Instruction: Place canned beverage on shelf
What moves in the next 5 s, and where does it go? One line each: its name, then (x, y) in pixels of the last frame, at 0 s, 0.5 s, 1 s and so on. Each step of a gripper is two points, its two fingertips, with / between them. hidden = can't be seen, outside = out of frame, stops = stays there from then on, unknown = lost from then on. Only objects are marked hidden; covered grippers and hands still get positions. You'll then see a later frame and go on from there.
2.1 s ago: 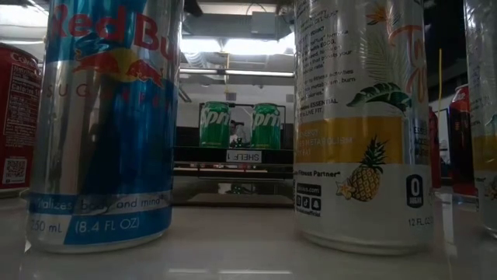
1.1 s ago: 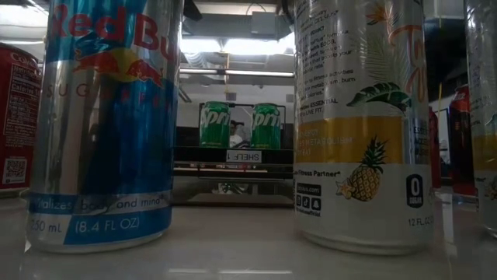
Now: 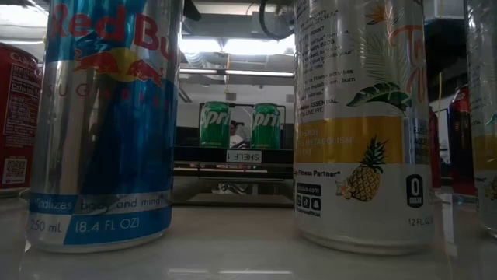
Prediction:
right gripper: (448, 170)/(417, 163) (447, 163)/(415, 156) (434, 154)/(405, 150) (422, 146)/(394, 145) (417, 141)/(390, 141) (415, 138)/(388, 138) (427, 124)/(395, 127) (445, 117)/(409, 121) (435, 121)/(401, 123) (423, 124)/(392, 124) (423, 124)/(392, 124)

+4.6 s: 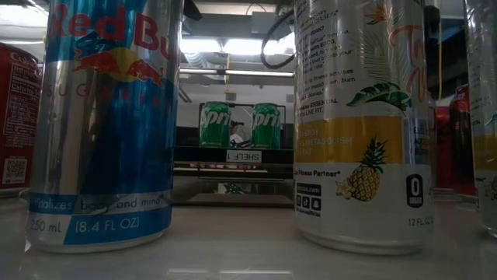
right gripper: (423, 124)/(392, 124) (423, 124)/(392, 124) (423, 124)/(392, 124) (423, 124)/(392, 124) (423, 124)/(392, 124) (423, 125)/(392, 125) (423, 128)/(390, 128) (423, 131)/(389, 131) (423, 132)/(388, 132) (424, 134)/(389, 134) (430, 138)/(392, 138)

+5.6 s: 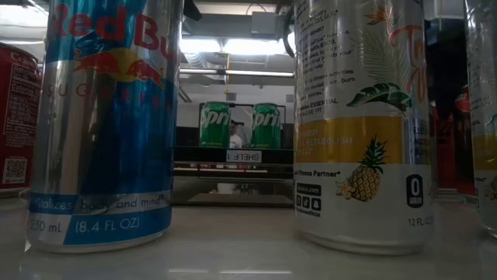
silver Diet Coke can: hidden hidden hidden hidden hidden hidden (287, 108) (285, 112) (282, 118) (279, 123) (278, 123)
right gripper: (440, 144)/(396, 144) (439, 143)/(395, 143) (432, 137)/(389, 137) (415, 120)/(376, 120) (394, 99)/(358, 99) (355, 90)/(327, 90) (315, 96)/(293, 81) (304, 101)/(283, 84) (301, 106)/(279, 89) (297, 110)/(275, 95) (295, 112)/(274, 95)

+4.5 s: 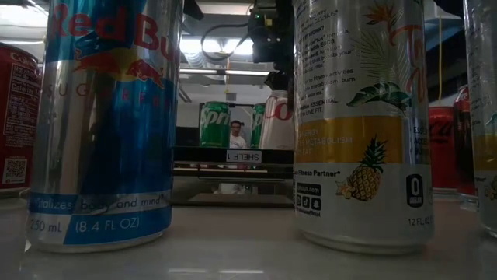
right gripper: (297, 110)/(275, 95) (295, 112)/(274, 95) (293, 113)/(273, 96) (292, 113)/(272, 96) (295, 113)/(274, 96) (300, 107)/(279, 91) (307, 86)/(290, 76) outside outside outside outside

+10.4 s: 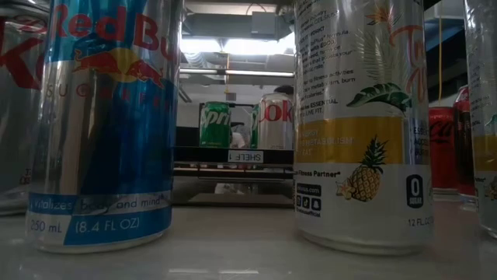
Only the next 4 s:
silver Diet Coke can: (16, 107) (16, 107) (16, 107) (17, 107) (11, 90) hidden hidden (200, 51) (218, 90)
left gripper: outside outside (5, 45)/(62, 47) (2, 43)/(62, 45) outside outside outside (203, 28)/(193, 26) (224, 72)/(213, 68)

